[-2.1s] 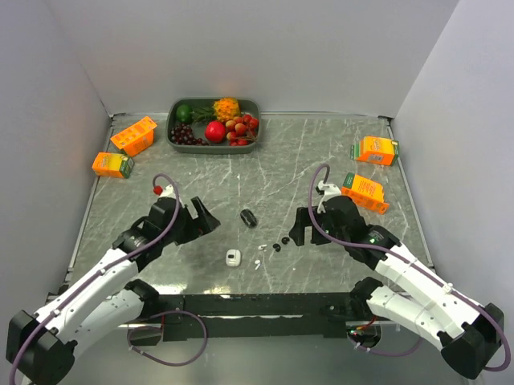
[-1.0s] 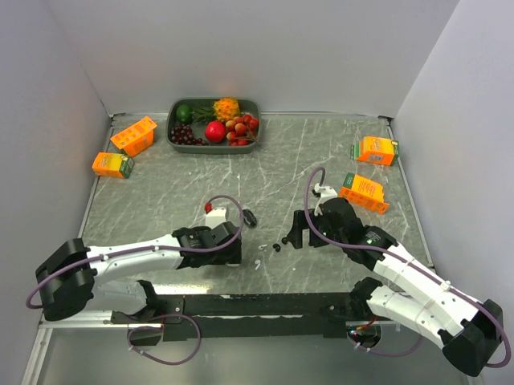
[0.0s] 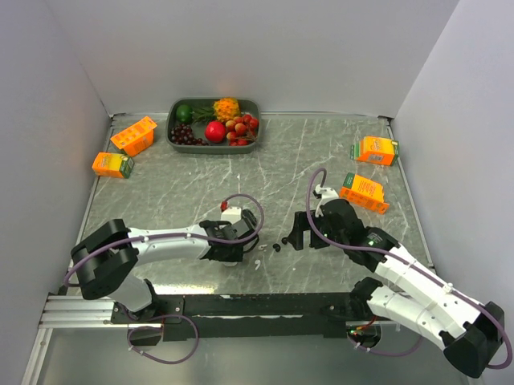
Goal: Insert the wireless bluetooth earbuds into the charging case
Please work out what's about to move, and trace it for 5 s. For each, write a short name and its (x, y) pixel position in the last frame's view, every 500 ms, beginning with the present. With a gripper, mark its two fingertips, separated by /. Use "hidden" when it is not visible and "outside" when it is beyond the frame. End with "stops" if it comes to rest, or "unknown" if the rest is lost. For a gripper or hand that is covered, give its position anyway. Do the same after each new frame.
white charging case: (230, 257) hidden (219, 234) (223, 233) (226, 230) (228, 228) hidden (228, 228) hidden hidden hidden
robot's left gripper: (226, 255)/(237, 255) (211, 232)/(222, 225) (211, 238)/(219, 228) (213, 236)/(223, 224) (204, 230)/(224, 213) (208, 241)/(235, 231) (210, 239)/(233, 225) (215, 233)/(236, 220) (217, 233)/(232, 225) (219, 234)/(233, 229) (244, 239)/(256, 248)
robot's right gripper: (289, 238)/(312, 234) (288, 237)/(311, 234) (285, 238)/(308, 235) (285, 238)/(308, 235) (285, 237)/(308, 234) (287, 240)/(310, 236) (288, 240)/(311, 236) (287, 240)/(310, 236) (288, 240)/(311, 236) (288, 239)/(311, 234) (285, 226)/(307, 220)

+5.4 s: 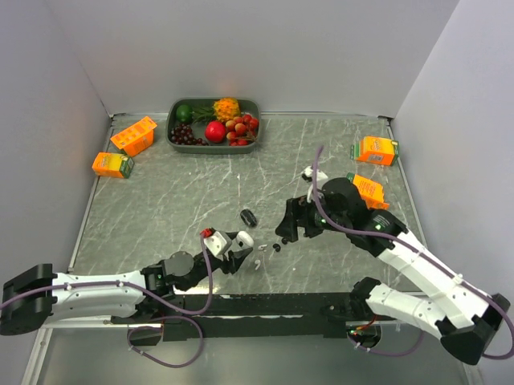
white charging case: (243, 239) (245, 241) (248, 242) (250, 244) (248, 241) (244, 236) (243, 235) (245, 235) (254, 230) (265, 231) (269, 226)
robot's left gripper: (240, 234)/(252, 247) (243, 230)/(255, 245) (246, 235)/(257, 250) (246, 236)/(257, 252) (243, 235)/(254, 250) (238, 232)/(250, 246) (238, 231)/(250, 245) (238, 231)/(250, 245) (230, 225)/(251, 248) (233, 232)/(251, 256) (234, 224)/(258, 233)
robot's right gripper: (276, 231)/(296, 223) (252, 241)/(272, 229) (247, 239)/(267, 227) (247, 239)/(267, 228) (247, 236)/(267, 226) (251, 234)/(272, 224) (243, 237)/(256, 230) (248, 231)/(248, 231) (257, 224)/(257, 223) (268, 223)/(269, 222) (271, 218)/(272, 217)

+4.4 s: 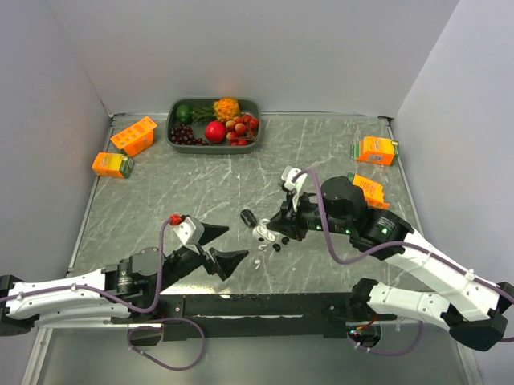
white charging case: (264, 232) (268, 228) (273, 220) (268, 227) (262, 234) (260, 237) (258, 238) (257, 238) (252, 232) (241, 229) (244, 244)
robot's left gripper: (229, 228)/(248, 251) (238, 231)/(259, 247) (212, 225)/(232, 234) (251, 239)/(258, 263) (252, 233)/(253, 256) (255, 235)/(255, 253) (257, 238)/(258, 249) (258, 239)/(258, 249) (255, 234)/(256, 243) (246, 230)/(248, 238) (239, 242)/(242, 249)
robot's right gripper: (268, 223)/(269, 222) (270, 222)/(271, 220) (276, 214)/(277, 212) (270, 217)/(270, 216) (265, 227)/(266, 225) (259, 229)/(260, 227) (257, 230)/(257, 228) (258, 231)/(258, 229) (254, 231)/(257, 223) (253, 230)/(267, 206) (276, 218)/(295, 211)

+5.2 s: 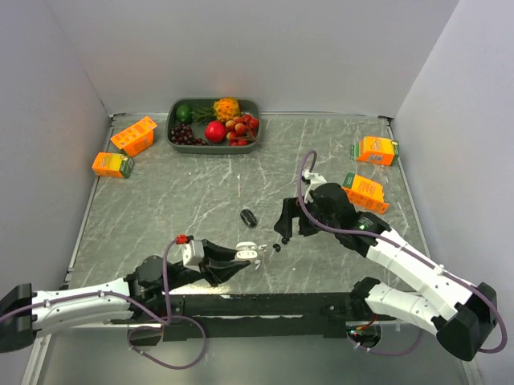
white charging case: (247, 251) (236, 242) (230, 239) stops
white earbud: (262, 247) (262, 247) (262, 247) hidden hidden hidden hidden (276, 225) (276, 225) (275, 225) hidden
robot's left gripper: (246, 252)/(249, 261) (237, 245)/(240, 253) (231, 242)/(235, 249) stops
robot's right gripper: (276, 227)/(298, 222) (280, 243)/(295, 240) (264, 247)/(277, 238) (257, 246)/(266, 239) (258, 249)/(265, 244) (260, 246)/(262, 245) (265, 235)/(266, 235) (275, 221)/(276, 222) (269, 221)/(280, 227) (277, 211)/(286, 209) (270, 224)/(283, 217)

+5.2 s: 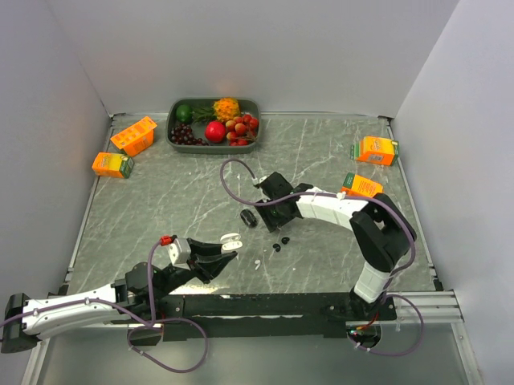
white charging case: (231, 242) (231, 243) (231, 242) (231, 236) (237, 228) (241, 222) stops
robot's left gripper: (232, 245)/(236, 252) (232, 246)/(236, 253) (232, 246)/(236, 253) (233, 239)/(237, 246) (241, 230)/(247, 237) (243, 225)/(247, 232) stops
robot's right gripper: (270, 228)/(281, 221) (273, 226)/(278, 223) (272, 225)/(274, 224) (265, 183)/(268, 183) (261, 199)/(263, 197) (247, 217)/(248, 215) (235, 225)/(237, 223) (234, 222)/(235, 220) (232, 223)/(234, 221) stops

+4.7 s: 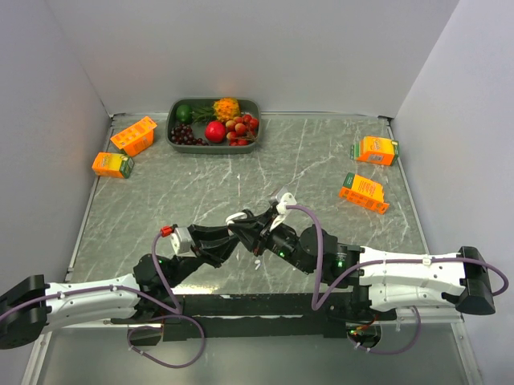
white charging case: (237, 223) (237, 223) (235, 221) (219, 216) (211, 216) (210, 219) (208, 219) (208, 219) (216, 223) (231, 231) (241, 236)
robot's left gripper: (239, 226)/(244, 233) (240, 226)/(244, 233) (238, 224)/(242, 231) (219, 216)/(225, 221) (215, 220)/(220, 225) (212, 223)/(218, 227) (211, 224)/(217, 228) (212, 224)/(217, 228) (213, 224)/(219, 229) (233, 235)/(238, 240) (240, 239)/(244, 247)
robot's right gripper: (229, 224)/(231, 222) (230, 227)/(236, 222) (232, 225)/(240, 219) (258, 219)/(276, 209) (256, 265)/(266, 259) (254, 266)/(266, 260) (254, 264)/(265, 260) (257, 261)/(260, 260) (264, 237)/(267, 236) (266, 222)/(268, 220) (262, 230)/(264, 227)

